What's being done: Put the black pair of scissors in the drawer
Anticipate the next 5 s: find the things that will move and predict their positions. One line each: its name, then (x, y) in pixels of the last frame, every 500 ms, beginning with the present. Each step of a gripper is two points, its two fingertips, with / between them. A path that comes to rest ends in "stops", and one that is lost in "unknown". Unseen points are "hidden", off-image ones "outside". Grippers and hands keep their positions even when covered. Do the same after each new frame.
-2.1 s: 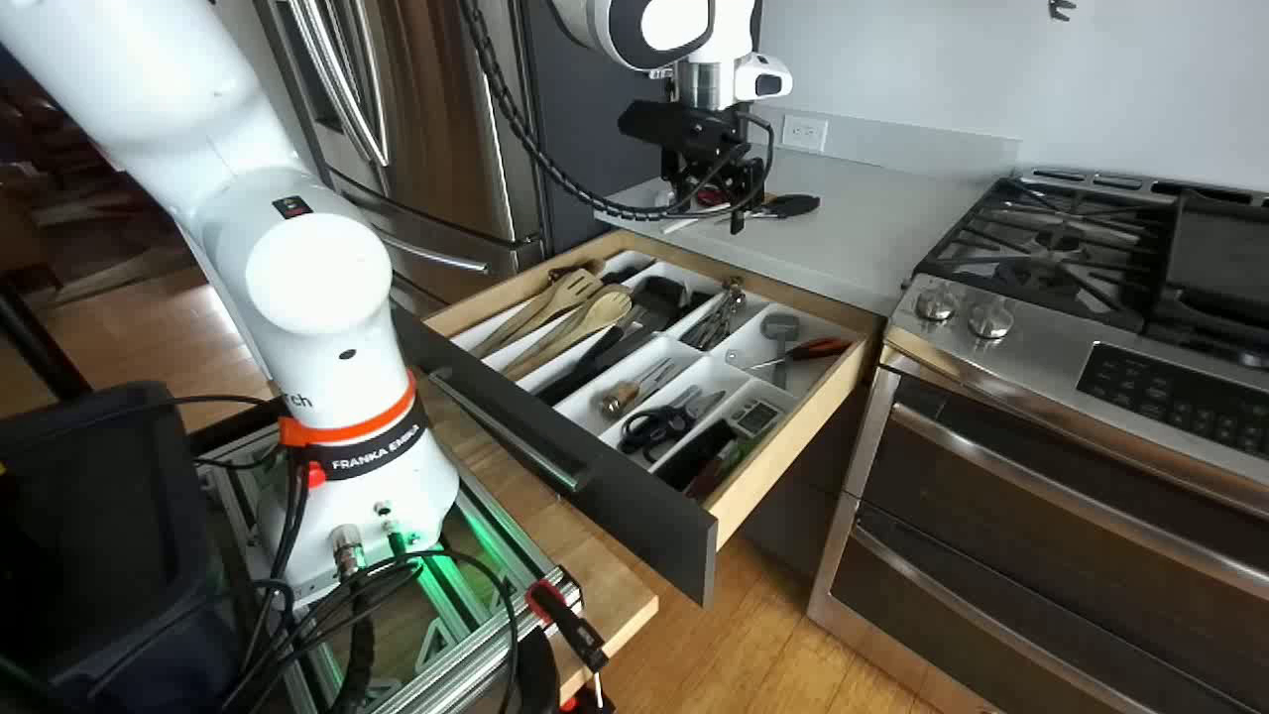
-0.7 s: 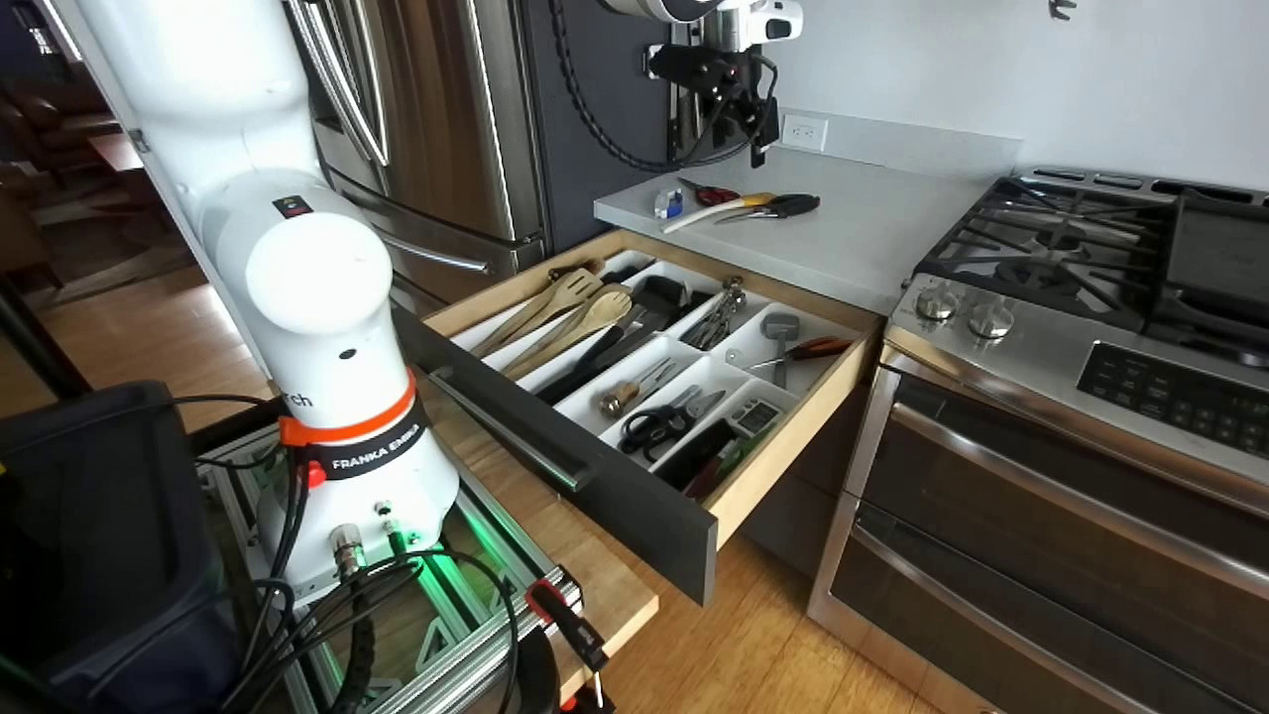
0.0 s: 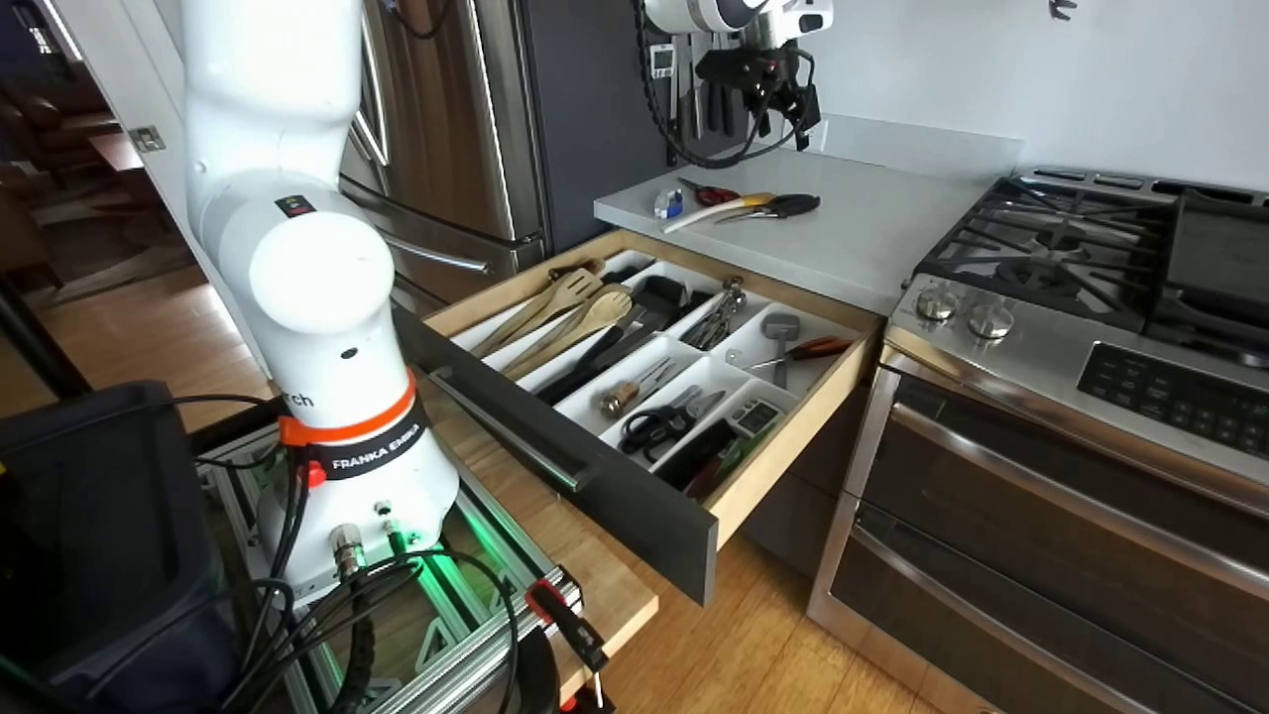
gripper: (804, 147)/(768, 136) (805, 143)/(769, 132) (807, 169)/(777, 155) (796, 193)/(768, 180) (804, 198)/(776, 186) (806, 207)/(778, 195) (808, 213)/(785, 203) (802, 213)/(788, 208) stops

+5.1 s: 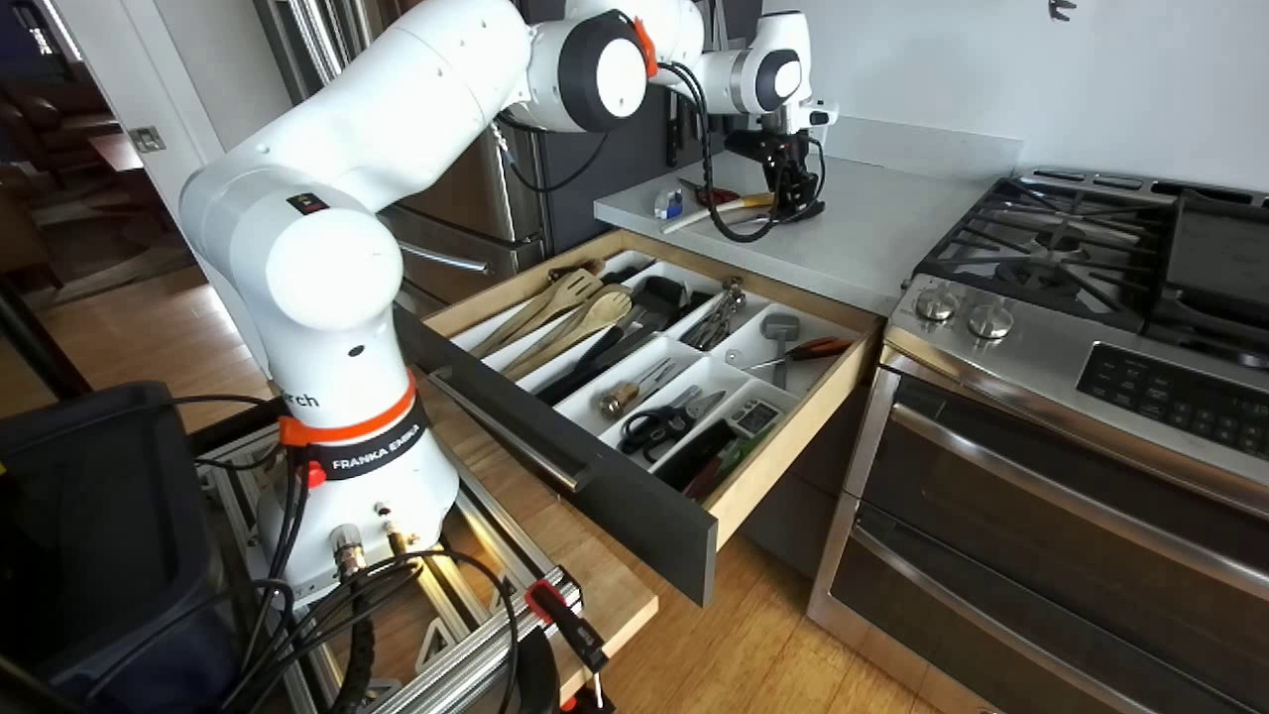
black scissors: (781, 210) (776, 199) (772, 206) (768, 214) (755, 237) (754, 274) (759, 296) (765, 305) (775, 323) (777, 332) (778, 338)
gripper: (799, 219)/(787, 214) (792, 205)/(779, 199) (784, 205)/(774, 197) (777, 224)/(772, 214) (762, 249)/(762, 236) (742, 295)/(752, 280) (751, 312)/(765, 296) (741, 322)/(759, 308) (755, 335)/(780, 326) (757, 340)/(782, 333) (760, 348)/(784, 343)

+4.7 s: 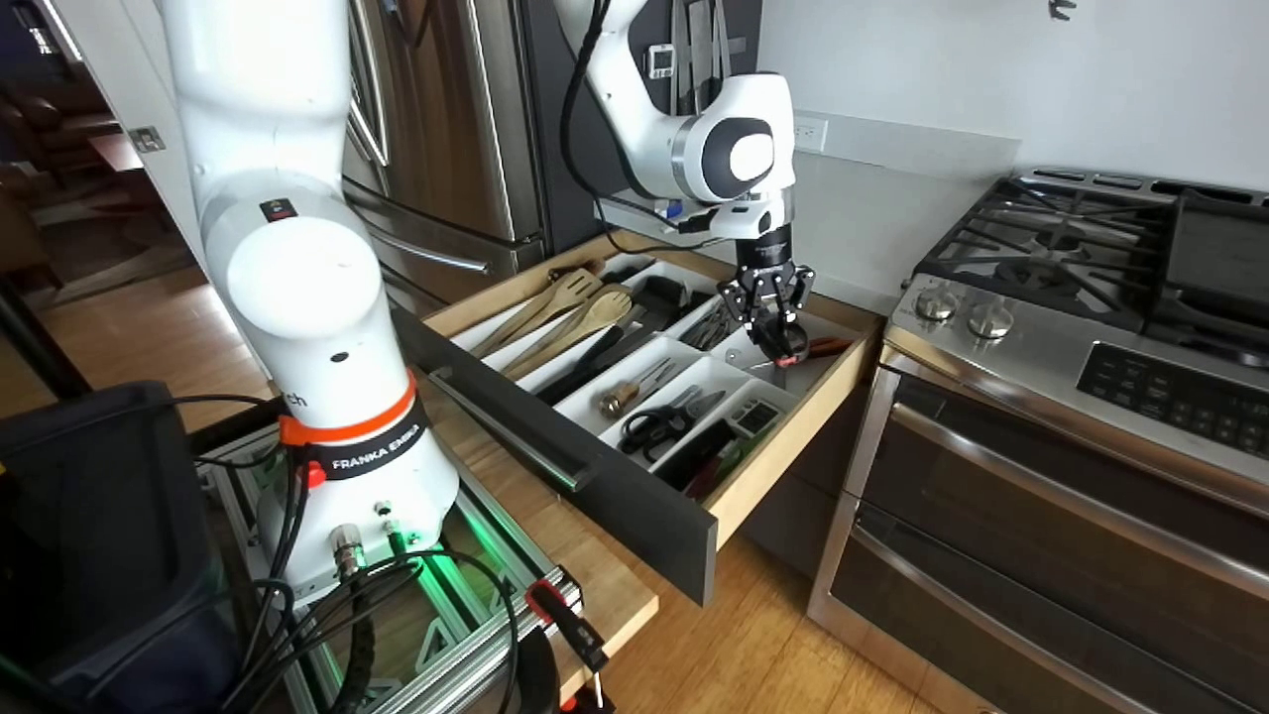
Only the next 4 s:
black scissors: (775, 333) (779, 341) (784, 349) (789, 356) stops
gripper: (757, 342)/(782, 336) (761, 350)/(786, 346) (766, 357)/(791, 355) (772, 362)/(797, 360) (764, 357)/(796, 354) (759, 349)/(809, 338) (727, 354)/(769, 335) (684, 317)/(711, 292) (680, 257)/(682, 236)

